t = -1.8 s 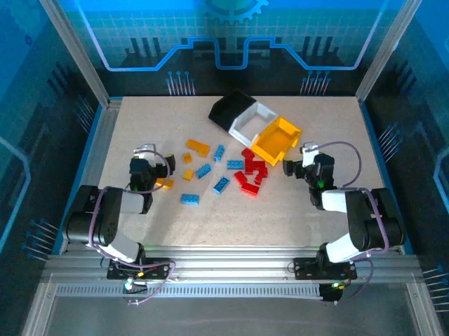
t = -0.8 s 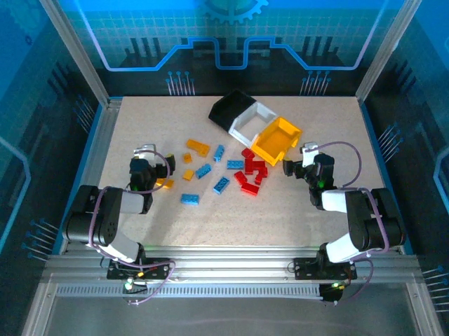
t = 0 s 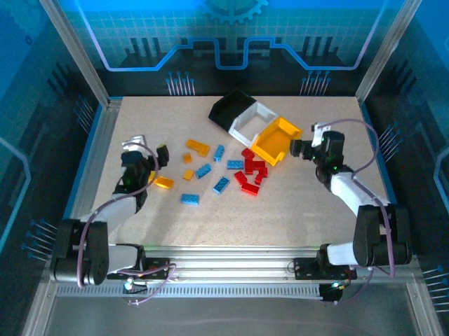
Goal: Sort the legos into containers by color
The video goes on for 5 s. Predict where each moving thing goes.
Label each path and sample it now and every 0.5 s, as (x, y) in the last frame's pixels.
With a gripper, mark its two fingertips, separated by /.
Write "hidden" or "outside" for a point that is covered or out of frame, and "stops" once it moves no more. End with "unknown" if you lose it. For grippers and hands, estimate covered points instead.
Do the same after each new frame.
robot's left gripper: (136, 150)/(160, 146) (136, 157)/(158, 146) (164, 186)/(186, 177) (167, 188)/(188, 179) (167, 188)/(188, 179) (167, 191)/(188, 182) stops
robot's right gripper: (295, 141)/(319, 141) (290, 156)/(313, 162) (259, 199)/(279, 199) (247, 194)/(267, 195) (238, 187)/(257, 187) (231, 199)/(250, 194) (232, 191)/(252, 183) (234, 191)/(252, 181) (237, 199)/(254, 190) (241, 197)/(253, 190) (244, 195)/(250, 192)

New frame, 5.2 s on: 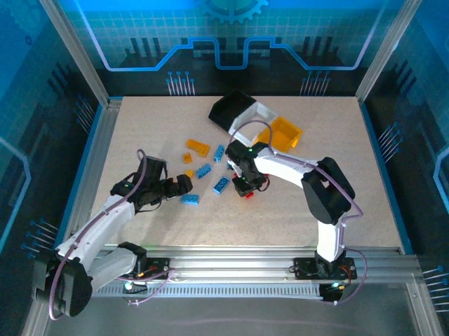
long red lego brick: (246, 190) (255, 162) (267, 141) (271, 144) (269, 148) (269, 148) hidden hidden hidden hidden (269, 148)
small red lego brick: (262, 179) (262, 179) (262, 179) (262, 179) (262, 179) (262, 179) (262, 179) (262, 180) hidden hidden (273, 142)
robot's left gripper: (166, 193)/(188, 185) (164, 188)/(185, 179) (165, 185)/(186, 176) (165, 187)/(186, 177) (164, 186)/(185, 175) (164, 186)/(185, 175) (162, 185)/(183, 174) (162, 188)/(183, 177) (163, 188)/(183, 177) (164, 189)/(184, 177) (163, 192)/(184, 181)
robot's right gripper: (243, 193)/(250, 190) (250, 161)/(256, 160) (269, 143)/(275, 144) (268, 143)/(276, 144) (267, 147)/(282, 148) (258, 175)/(276, 175) (255, 180)/(270, 179) (257, 179)/(266, 178) (258, 171)/(267, 170) (267, 137)/(276, 138) (270, 142)/(278, 143)

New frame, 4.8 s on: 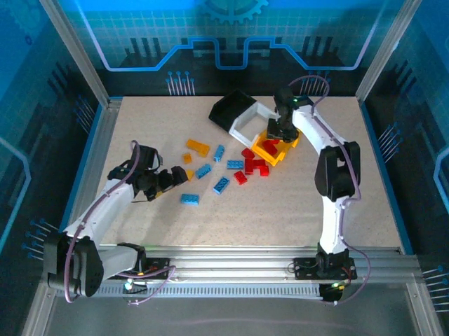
blue lego brick: (189, 199) (189, 199) (189, 199) (189, 199) (189, 199) (187, 199) (206, 162) (221, 148) (237, 134) (253, 120) (252, 121)
robot's left gripper: (163, 191)/(184, 180) (163, 192)/(184, 181) (165, 195)/(186, 186) (175, 197)/(197, 197) (178, 200)/(197, 203) (179, 200)/(194, 203) (205, 164)/(219, 161) (238, 135)/(248, 127) (249, 126)/(258, 115) (247, 130)/(259, 117) (211, 136)/(229, 128)
robot's right gripper: (271, 138)/(279, 139) (267, 140)/(279, 142) (258, 148)/(275, 149) (250, 174)/(268, 173) (255, 172)/(273, 172) (255, 172)/(273, 172) (266, 168)/(284, 171) (272, 182)/(290, 186) (270, 183)/(288, 187) (269, 178)/(287, 181) (247, 181)/(265, 181)

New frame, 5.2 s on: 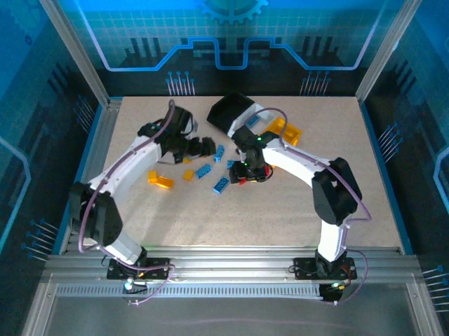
medium red lego brick: (240, 178) (240, 178) (240, 178) (246, 170) (254, 156) (271, 141) (280, 139) hidden (281, 139) stops
blue lego brick: (221, 185) (221, 185) (221, 185) (221, 185) (221, 185) (221, 185) (221, 185) (221, 185) (220, 185) (220, 175) (219, 163)
robot's left gripper: (192, 157)/(212, 152) (172, 180)/(193, 175) (171, 184)/(192, 178) (171, 185)/(192, 179) (173, 183)/(194, 177) (189, 181)/(213, 181) (194, 184)/(217, 187) (205, 184)/(224, 188) (212, 178)/(229, 184) (215, 181)/(222, 183) (215, 172)/(222, 174)
robot's right gripper: (236, 182)/(251, 180) (235, 181)/(249, 178) (237, 182)/(250, 179) (239, 181)/(247, 179) (244, 164)/(253, 163) (269, 140)/(277, 141) (269, 140)/(281, 141) (266, 152)/(281, 153) (272, 171)/(287, 173) (274, 168)/(288, 171) (273, 167)/(287, 171)

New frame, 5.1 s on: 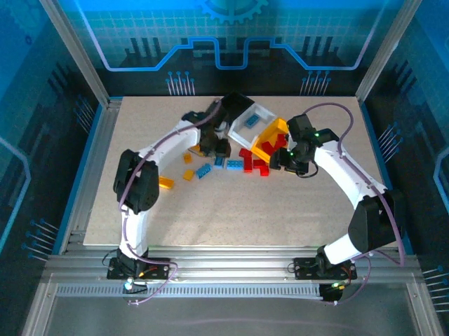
blue lego brick: (219, 160) (236, 123) (251, 123) (258, 125) stops
robot's left gripper: (218, 156)/(225, 157) (234, 122)/(239, 119) (246, 118)/(254, 112) (242, 122)/(253, 115) (205, 133)/(221, 133) (194, 162)/(209, 166) (195, 171)/(208, 175) (197, 171)/(209, 175) (199, 168)/(210, 172) (200, 163)/(211, 167) (203, 168)/(208, 170)
robot's right gripper: (273, 167)/(288, 171) (274, 173)/(289, 177) (275, 175)/(289, 180) (262, 173)/(277, 174) (255, 168)/(270, 169) (258, 176)/(273, 178) (260, 180)/(275, 181) (262, 182)/(277, 184) (262, 183)/(277, 185) (259, 181)/(274, 183) (261, 179)/(276, 181)

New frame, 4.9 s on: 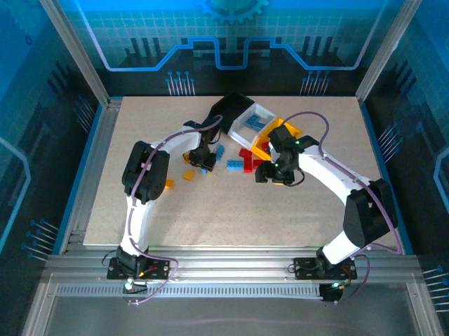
blue lego brick: (204, 166) (213, 158) (230, 147) (246, 135) (248, 134) (248, 134) hidden hidden hidden hidden (248, 134)
long yellow lego brick: (164, 183) (164, 183) hidden hidden (164, 183) (164, 183) (164, 183) (164, 185) (165, 188) (197, 151) (216, 128)
robot's left gripper: (202, 168)/(207, 170) (212, 160)/(217, 161) (245, 121)/(249, 120) (246, 123)/(254, 118) (220, 131)/(233, 127) (163, 177)/(181, 172) (157, 200)/(170, 184) (164, 197)/(172, 179) (165, 195)/(169, 185) (184, 168)/(189, 160) (225, 117)/(230, 111)
robot's right gripper: (260, 181)/(275, 182) (274, 165)/(289, 170) (275, 163)/(289, 170) (270, 164)/(284, 170) (251, 165)/(266, 168) (237, 174)/(252, 174) (236, 178)/(251, 179) (237, 183)/(252, 183) (236, 183)/(251, 183) (251, 184)/(266, 185) (258, 180)/(273, 183)

